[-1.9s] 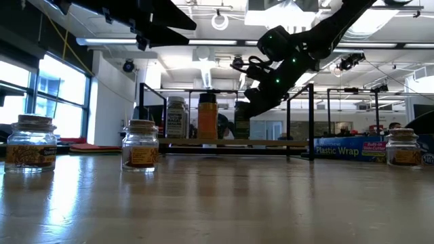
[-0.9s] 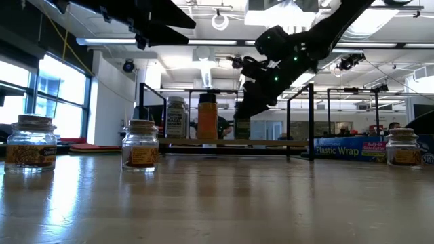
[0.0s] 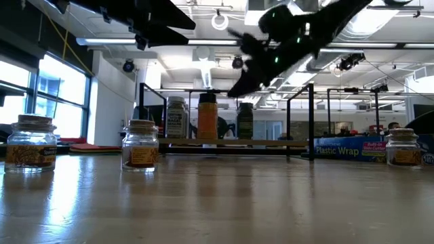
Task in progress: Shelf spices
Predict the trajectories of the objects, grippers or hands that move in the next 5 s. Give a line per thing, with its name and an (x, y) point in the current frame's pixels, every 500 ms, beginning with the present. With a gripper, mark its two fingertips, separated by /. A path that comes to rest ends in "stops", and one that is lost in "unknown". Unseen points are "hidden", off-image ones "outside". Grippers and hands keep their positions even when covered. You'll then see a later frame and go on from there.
robot's right gripper: (228, 96)/(233, 95) (256, 84)/(257, 82) (243, 112)/(246, 110) (246, 114)/(247, 114) (264, 105)/(265, 105) (259, 123)/(258, 122) (253, 120)/(253, 120) (254, 119)/(255, 120) (277, 84)/(274, 83) outside/(366, 11) outside

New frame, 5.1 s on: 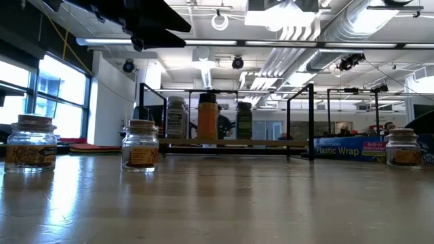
green-label spice bottle: hidden hidden hidden hidden hidden hidden hidden (295, 113) (253, 134) (249, 134) (249, 134)
robot's left gripper: (186, 43)/(191, 30) (181, 53)/(185, 41) (180, 52)/(183, 38) (180, 52)/(184, 38) (180, 52)/(184, 38) (180, 52)/(184, 38) (180, 52)/(184, 37) (175, 55)/(177, 40) (165, 66)/(169, 52) stops
robot's right gripper: outside outside outside outside outside outside outside (291, 100)/(285, 104) (254, 119)/(251, 121) (263, 82)/(256, 85) (253, 100)/(252, 104)

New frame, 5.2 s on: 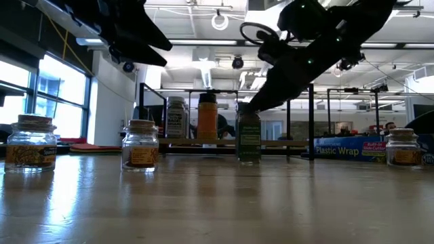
green-label spice bottle: (249, 134) (249, 134) (237, 106) (245, 113) (247, 117) stops
robot's right gripper: (247, 110)/(247, 113) (241, 111)/(242, 113) (230, 88)/(232, 88) (240, 98)/(241, 99) (241, 99)/(242, 99) (238, 107)/(239, 107) (235, 89)/(237, 88) (240, 105)/(239, 103) (242, 112)/(243, 110) (239, 109)/(240, 109) (231, 111)/(233, 111)

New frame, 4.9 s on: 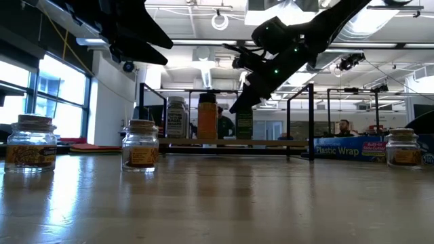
green-label spice bottle: hidden hidden hidden hidden hidden hidden hidden (296, 35) (294, 33) (290, 31) (287, 29)
robot's left gripper: (168, 62)/(172, 47) (168, 62)/(172, 47) (168, 62)/(172, 47) (169, 59)/(174, 44) (173, 53)/(177, 38) (173, 53)/(177, 38) (173, 53)/(178, 37) (191, 11)/outside outside (298, 7)/outside (299, 5)/outside
robot's right gripper: (231, 111)/(232, 111) (232, 112)/(234, 111) (234, 94)/(236, 94) (407, 66)/(387, 75) outside outside outside/(429, 150) (320, 49)/(293, 63) (305, 14)/(277, 33) (300, 13)/(273, 31) (299, 15)/(272, 32)

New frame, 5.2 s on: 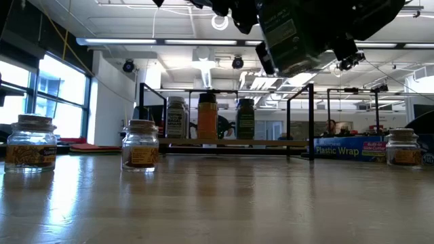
green-label spice bottle: (285, 28) (268, 63) (251, 98) (248, 112) (249, 116) stops
robot's left gripper: (293, 5)/outside (253, 41)/(254, 32) (251, 86)/(256, 84) (249, 95)/(254, 95) (251, 105)/(257, 105) (251, 103)/(257, 104) (253, 100)/(259, 102) (255, 95)/(261, 98) (258, 72)/(264, 74) (216, 11)/(222, 13) outside
robot's right gripper: (292, 18)/(265, 40) (310, 94)/(296, 108) (310, 74)/(307, 83) (285, 90)/(285, 94) (272, 104)/(273, 106) (270, 102)/(271, 104) (267, 99)/(268, 102) (266, 99)/(268, 101) (265, 100)/(266, 101) (252, 123)/(252, 122) (253, 125)/(253, 124)

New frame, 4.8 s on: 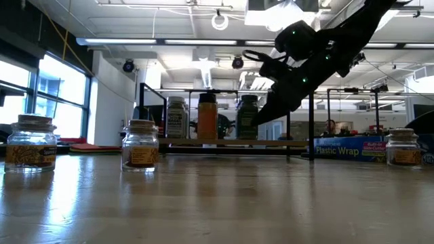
small glass jar with orange label: (403, 148) (403, 148) (403, 148) (403, 148) (403, 148) (403, 148) (403, 148) (384, 143) (335, 133) (287, 122) (269, 127)
robot's left gripper: outside outside outside outside (192, 21)/(200, 25) (185, 40)/(194, 45) (185, 40)/(194, 45) (185, 40)/(194, 45) (186, 37)/(195, 42) stops
robot's right gripper: (252, 124)/(252, 124) (252, 124)/(252, 123) (250, 121)/(251, 120) (249, 114)/(249, 113) (355, 43)/(343, 52) (413, 116)/(392, 118) (411, 141)/(390, 139) (401, 151)/(390, 150) (280, 57)/(280, 61) (269, 105)/(269, 106) (272, 128)/(271, 128)

